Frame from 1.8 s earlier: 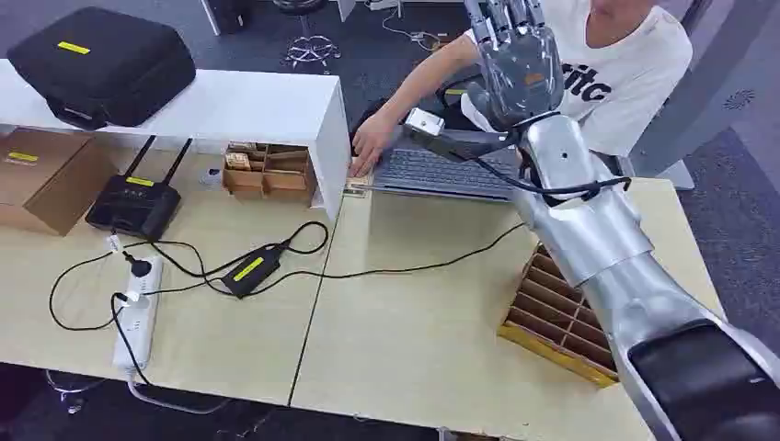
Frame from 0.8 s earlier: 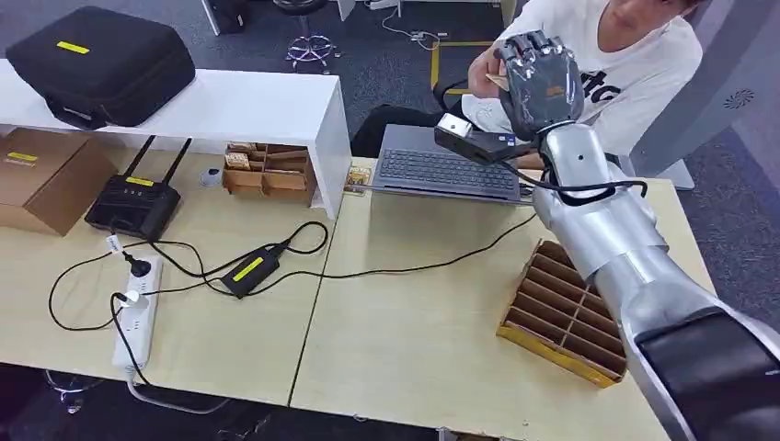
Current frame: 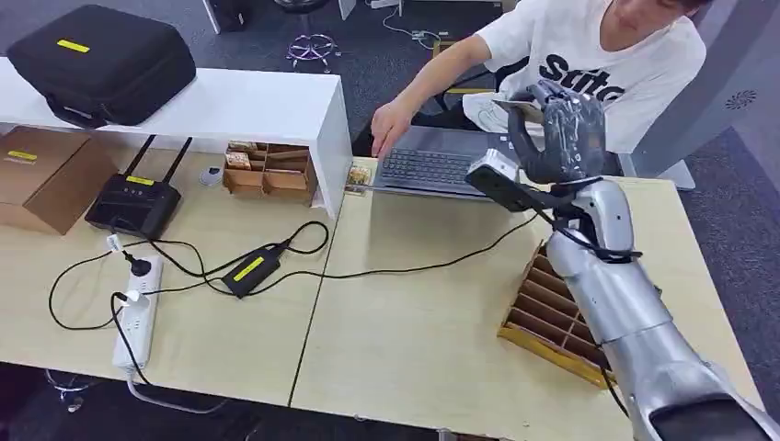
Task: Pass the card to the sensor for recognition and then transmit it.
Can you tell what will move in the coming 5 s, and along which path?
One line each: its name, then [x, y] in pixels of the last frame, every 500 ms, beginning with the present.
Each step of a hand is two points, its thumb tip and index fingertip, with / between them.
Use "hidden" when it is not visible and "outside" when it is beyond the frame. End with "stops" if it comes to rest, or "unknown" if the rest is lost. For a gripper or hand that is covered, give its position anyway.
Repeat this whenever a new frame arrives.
beige printed card: [522, 110] [666, 197] [731, 261] [743, 311] [770, 322] hidden hidden hidden [760, 385] [744, 387] [728, 389]
yellow printed card: [358, 177] [399, 138] hidden hidden [565, 268] [565, 269] [560, 279] [556, 286] stops
brown slotted card organizer: [579, 314] [579, 314] [579, 314] [579, 314] [579, 314] [579, 316] [579, 324] [579, 330] stops
right robot hand: [513, 113]/[516, 97] [669, 207]/[671, 186] [740, 275]/[745, 250] [756, 324]/[763, 296] [778, 339]/[778, 313] outside outside outside outside outside outside
human hand on the left: [386, 146]/[377, 156] [412, 115]/[400, 128] [467, 161]/[465, 175] [544, 258]/[557, 273] [569, 228]/[583, 252] [563, 246]/[574, 266] [558, 254]/[569, 274] [554, 261]/[564, 280] [554, 260]/[564, 279] [562, 256]/[571, 272] [570, 252]/[578, 265]

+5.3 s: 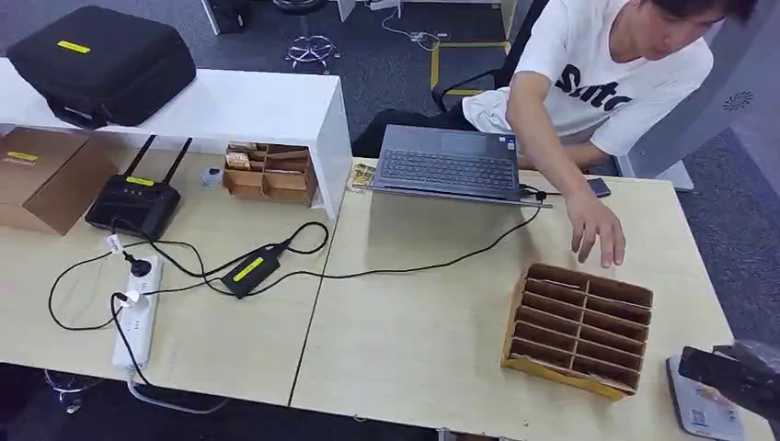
beige printed card: [719, 390] [726, 336] [701, 230] [544, 94] [463, 124] [381, 154] [360, 172] stops
right robot hand: [725, 380]/[718, 350] [726, 347]/[718, 321] [706, 238]/[714, 207] [547, 98]/[547, 70] [502, 116]/[494, 79] [457, 133]/[440, 88] [533, 152]/[516, 79] [586, 232]/[599, 145] [611, 272]/[641, 188] [606, 292]/[631, 214] [597, 298]/[620, 227]
human hand on the left: [575, 250]/[583, 261] [566, 246]/[575, 257] [554, 214]/[563, 220] [536, 104]/[547, 102] [463, 122]/[464, 125] [390, 140]/[381, 148] [370, 164]/[358, 172] [376, 128]/[366, 136] [396, 117]/[389, 122] [424, 125]/[414, 127] [439, 130]/[428, 134]

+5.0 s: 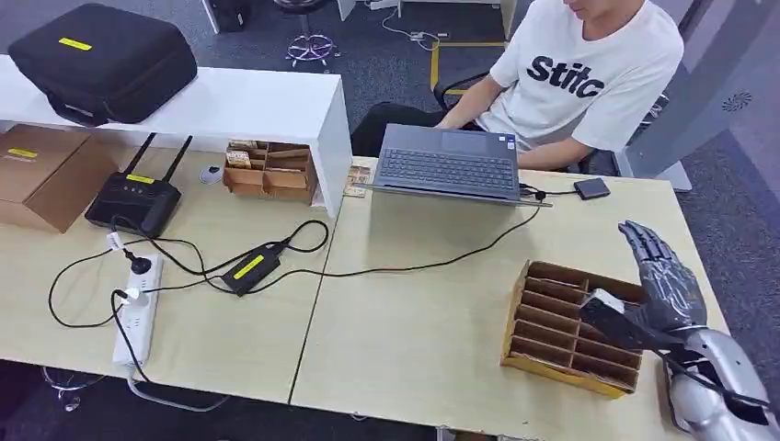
tan printed card: hidden hidden [620, 305] [624, 299] [630, 291] [625, 258] [615, 174] [461, 68] [436, 102] [427, 112] [360, 169]
right robot hand: [597, 298]/[620, 227] [600, 300]/[623, 227] [626, 302]/[656, 235] [644, 298]/[651, 259] [647, 292]/[644, 279] [646, 257]/[644, 243] [643, 172]/[646, 155] [480, 65]/[478, 46] [450, 100]/[444, 82] [448, 118]/[439, 89] [522, 151]/[524, 110]
human hand on the left: [439, 130]/[428, 134] [439, 130]/[428, 134] [441, 130]/[430, 134] [444, 129]/[433, 134] [444, 129]/[433, 134] [443, 129]/[432, 133] [440, 129]/[429, 132] [439, 71]/[420, 72] [456, 91]/[439, 97] [427, 100]/[407, 110] [369, 163]/[356, 164]

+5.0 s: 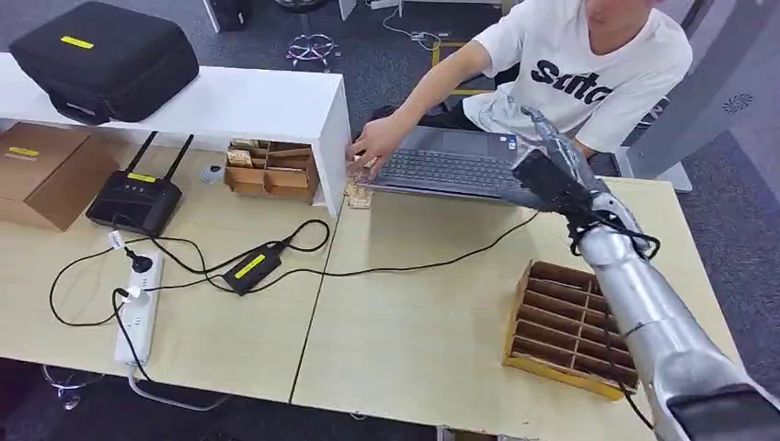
right robot hand: [522, 151]/[524, 110] [680, 258]/[697, 246] outside outside outside outside outside outside outside outside outside
human hand on the left: [369, 163]/[356, 164] [370, 165]/[358, 168] [369, 166]/[356, 171] [375, 162]/[361, 170] [410, 146]/[396, 151] [445, 129]/[432, 132] [451, 125]/[437, 128] [452, 125]/[439, 128] [452, 125]/[437, 127] [467, 120]/[451, 128] [478, 122]/[461, 137]

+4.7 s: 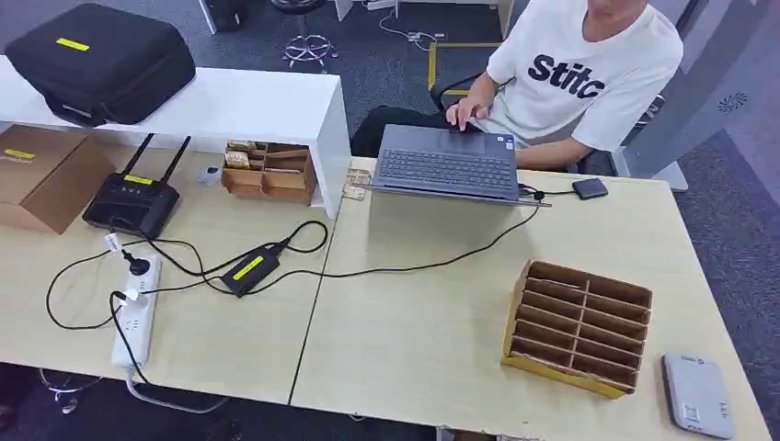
human hand on the left: [478, 116]/[462, 129] [478, 127]/[461, 143] [443, 103]/[429, 120] [435, 120]/[423, 125] [438, 126]/[426, 129] [440, 127]/[428, 129] [441, 127]/[429, 129] [441, 127]/[429, 129] [441, 127]/[429, 129] [430, 100]/[412, 113] [471, 71]/[457, 77]

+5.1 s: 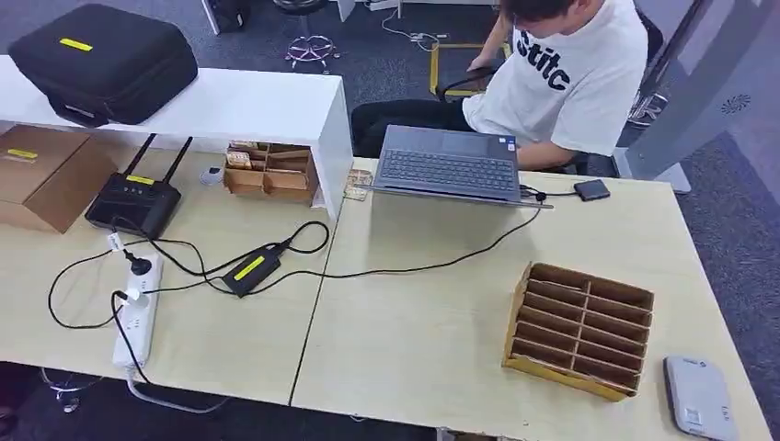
human hand on the left: [481, 66]/[469, 69] outside outside [494, 91]/[479, 84] [467, 104]/[456, 97] [448, 127]/[435, 127] [445, 124]/[433, 127] [420, 125]/[405, 127] [474, 135]/[462, 139] [408, 122]/[392, 119] [424, 107]/[408, 101]

